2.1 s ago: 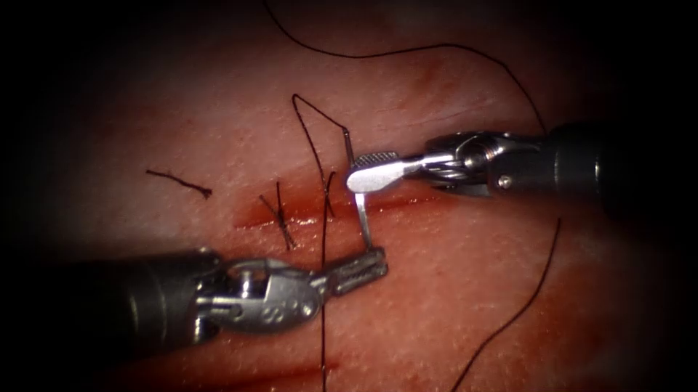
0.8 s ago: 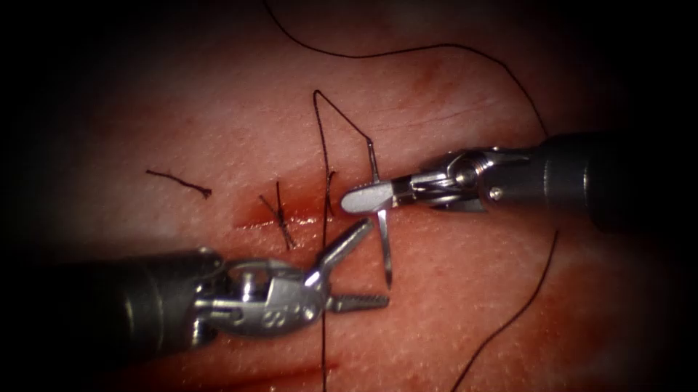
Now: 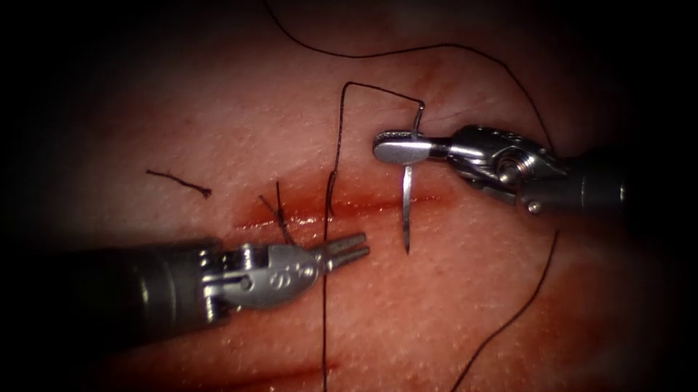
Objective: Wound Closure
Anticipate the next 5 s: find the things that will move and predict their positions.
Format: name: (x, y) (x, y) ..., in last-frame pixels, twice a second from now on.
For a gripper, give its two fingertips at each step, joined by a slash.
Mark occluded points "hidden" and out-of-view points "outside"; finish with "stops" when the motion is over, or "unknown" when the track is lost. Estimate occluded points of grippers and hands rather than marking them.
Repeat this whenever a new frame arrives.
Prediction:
curved metal suture needle: (409, 177) (405, 185) (397, 196) (382, 197) (364, 193) (349, 196) (339, 207) (329, 217) (317, 218) (316, 205) (327, 192)
long black suture thread: (397, 171) (394, 173) (393, 176) (390, 179) (387, 181) (384, 185) (381, 187) (378, 190) (376, 192) (377, 189) (379, 185)
left gripper: (365, 236)/(369, 252) (321, 237)/(323, 246) (320, 214)/(321, 223) (319, 209)/(318, 222) (318, 214)/(314, 231) (316, 218)/(311, 239) (312, 214)/(310, 242) (308, 211)/(309, 246) (305, 213)/(306, 258) (319, 243)/(320, 287) (338, 275)/(344, 308)
right gripper: (375, 138)/(373, 151) (372, 143)/(370, 158) (364, 152)/(362, 168) (352, 149)/(349, 167) (338, 141)/(335, 161) (326, 144)/(322, 165) (316, 161)/(311, 181) (305, 177)/(299, 197) (298, 189)/(294, 208) (302, 184)/(300, 203) (307, 165)/(305, 183)

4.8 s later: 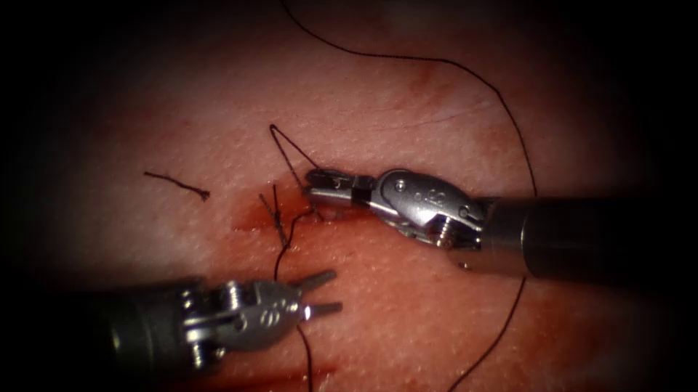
curved metal suture needle: (323, 197) (331, 186) (338, 176) (339, 171) (340, 167) (337, 166) (330, 169) (329, 182) (352, 189) (354, 197) (365, 215)
left gripper: (335, 273)/(341, 307) (341, 278)/(347, 309) (346, 281)/(352, 310) (350, 281)/(355, 308) (354, 282)/(358, 307) (356, 281)/(359, 305) (357, 281)/(361, 305) (361, 289)/(364, 311) (359, 296)/(362, 318) (357, 301)/(359, 322) (351, 309)/(353, 328)
right gripper: (306, 175)/(305, 194) (308, 154)/(304, 171) (309, 137)/(303, 153) (308, 135)/(304, 150) (308, 134)/(304, 146) (303, 139)/(301, 148) (297, 154)/(294, 156) (298, 182)/(292, 171) (316, 179)/(314, 173) (318, 188)/(316, 182) (331, 210)/(329, 204)

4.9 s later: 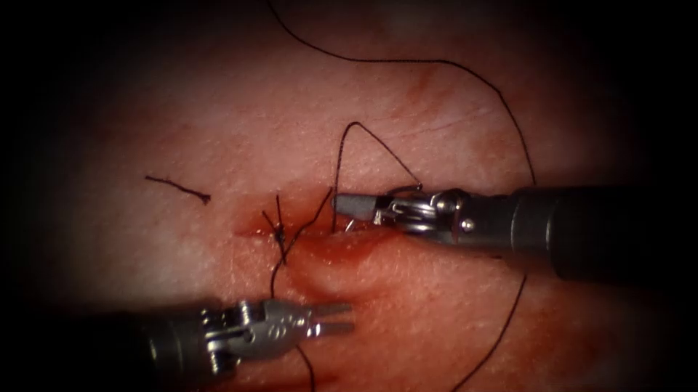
curved metal suture needle: (368, 213) (354, 220) (341, 227) (343, 220) (350, 209) (357, 199) (362, 194) (357, 200) (356, 211) (335, 233) (319, 238)
long black suture thread: (390, 188) (383, 192) (376, 196) (378, 193) (383, 188) (388, 183) (391, 180) (388, 183) (383, 186) stops
left gripper: (352, 308)/(354, 328) (348, 311)/(349, 330) (343, 314)/(345, 333) (336, 295)/(338, 318) (327, 269)/(331, 300) (324, 247)/(328, 285) (342, 237)/(341, 281) (364, 238)/(357, 272) (349, 241)/(344, 258) (353, 223)/(348, 235) (341, 255)/(338, 273)
right gripper: (335, 207)/(333, 201) (318, 221)/(315, 216) (301, 236)/(298, 231) (319, 225)/(314, 230) (345, 208)/(338, 224) (371, 193)/(362, 218) (398, 177)/(392, 201) (450, 140)/(447, 166) (432, 170)/(429, 198) (397, 187)/(392, 216) (383, 204)/(377, 241)

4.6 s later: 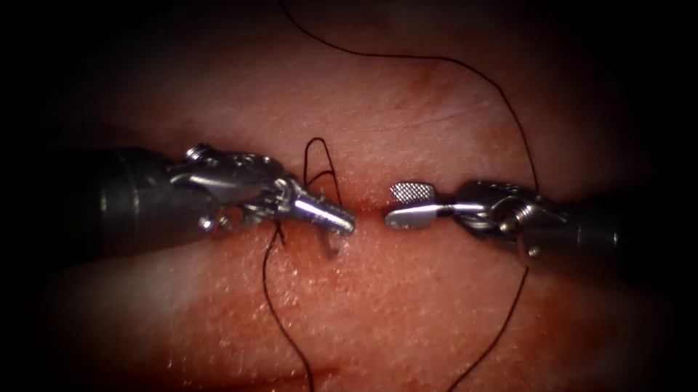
curved metal suture needle: (330, 237) (316, 238) (302, 239) (311, 288) (307, 322) (282, 329) (137, 308) (88, 268) (93, 265) (119, 259) (126, 263)
long black suture thread: (381, 191) (382, 191) (383, 191) (386, 196) (390, 200) (390, 204) (344, 226) (324, 220) (320, 217) (322, 213) (318, 262)
left gripper: (353, 220)/(349, 231) (338, 264)/(336, 284) (322, 308)/(323, 337) outside outside outside outside (106, 328)/(118, 350) (112, 334)/(125, 356) (145, 326)/(158, 347) (148, 323)/(160, 344)
right gripper: (390, 191)/(385, 220) (381, 208)/(375, 247) (371, 225)/(364, 273) (351, 215)/(340, 270) (343, 229)/(335, 267) (350, 292)/(347, 303) (322, 347)/(329, 380) (334, 258)/(339, 319) (321, 225)/(325, 286) (358, 279)/(356, 289) outside

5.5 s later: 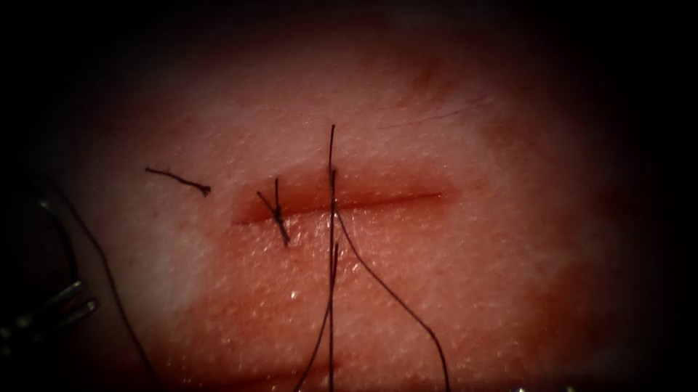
curved metal suture needle: (63, 237) (65, 226) (71, 231) (77, 234) (89, 232) (90, 194) (71, 119) (53, 64) (71, 58) (78, 58) (86, 58)
long black suture thread: (308, 281) (304, 280) (301, 280) (299, 281) (307, 289) (295, 288) (267, 279) (251, 271) (248, 269) (247, 269) (261, 269)
left gripper: (83, 284)/(96, 305) (83, 268)/(96, 287) (88, 278)/(103, 296) (100, 283)/(112, 304) (113, 283)/(126, 303) (115, 238)/(129, 258) (99, 143)/(113, 164) (85, 65)/(99, 87) (106, 65)/(119, 86) (114, 71)/(127, 93) (122, 72)/(134, 94)
right gripper: outside (338, 275)/(348, 340) (322, 245)/(330, 304) (326, 253)/(326, 261) (342, 336)/(342, 347) outside outside (361, 296)/(371, 353) (328, 238)/(338, 298) (321, 241)/(324, 262) (347, 313)/(347, 324)

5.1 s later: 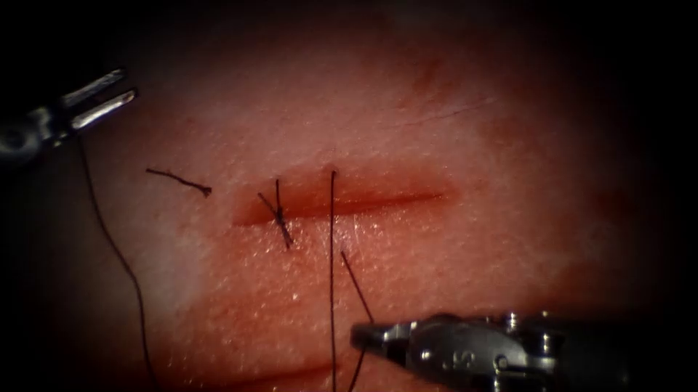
curved metal suture needle: (88, 58) (93, 58) (93, 57) (91, 56) (93, 56) (95, 57) (96, 58) (99, 58) (109, 58) (119, 58) (122, 59)
long black suture thread: (264, 269) (251, 269) (251, 268) (251, 268) (252, 268) (253, 269) (258, 269) (257, 225) (257, 216) stops
left gripper: (124, 72)/(136, 94) (129, 73)/(142, 94) (130, 72)/(142, 93) (128, 71)/(140, 91) (130, 72)/(141, 93) (132, 72)/(143, 94) (134, 73)/(145, 95) (137, 74)/(148, 96) (144, 76)/(154, 97) (150, 78)/(160, 98) (153, 79)/(162, 100)
right gripper: (352, 330)/(352, 341) outside outside (389, 295)/(407, 366) (372, 281)/(383, 328) (355, 267)/(360, 290) (353, 313)/(354, 322) outside outside (374, 255)/(393, 318) (345, 244)/(364, 303)

